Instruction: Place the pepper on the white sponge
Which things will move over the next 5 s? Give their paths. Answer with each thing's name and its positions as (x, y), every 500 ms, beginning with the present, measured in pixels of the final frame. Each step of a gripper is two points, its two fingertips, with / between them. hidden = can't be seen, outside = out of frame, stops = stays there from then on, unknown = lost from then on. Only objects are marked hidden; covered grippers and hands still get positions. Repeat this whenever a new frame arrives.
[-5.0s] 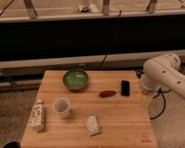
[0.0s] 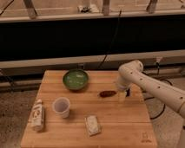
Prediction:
robot's right gripper: (120, 101)/(113, 85) (120, 101)/(113, 86) (119, 102)/(112, 86) (119, 102)/(112, 86) (119, 102)/(111, 87) (118, 102)/(111, 87) (118, 102)/(111, 87) (114, 100)/(105, 85) (110, 97)/(103, 87) (107, 94)/(106, 92) (106, 94)/(105, 93)

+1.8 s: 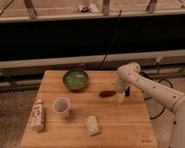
dark red pepper: (108, 94) (108, 94) (108, 94) (107, 94) (107, 94) (106, 93) (106, 93) (105, 95) (104, 98) (102, 100) (101, 103)
robot's right gripper: (119, 102)/(111, 87) (118, 102)/(111, 87) (118, 102)/(111, 87) (115, 101)/(107, 86) (111, 98)/(103, 85) (108, 95)/(104, 90) (106, 94)/(105, 93) (105, 94)/(104, 94) (103, 96)/(102, 95) (102, 99)/(101, 98) (101, 102)/(100, 101)

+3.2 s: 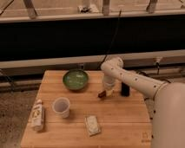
dark red pepper: (106, 93) (105, 96) (103, 99) (102, 101) (101, 104) (99, 107) (98, 109) (97, 112) (96, 115) (94, 117) (93, 120)
robot's right gripper: (106, 94)/(105, 93) (104, 95)/(104, 94) (103, 97)/(102, 97) (101, 100)/(100, 99) (100, 104)/(99, 103) (100, 109)/(99, 108) (99, 114)/(98, 114) (97, 117)/(96, 116) (96, 118)/(95, 117) stops

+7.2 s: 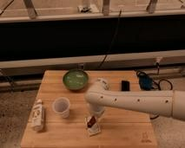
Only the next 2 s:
robot's right gripper: (96, 120)/(93, 118) (95, 120)/(94, 118) (98, 123)/(91, 116) (102, 126)/(86, 113) (103, 126)/(86, 113)

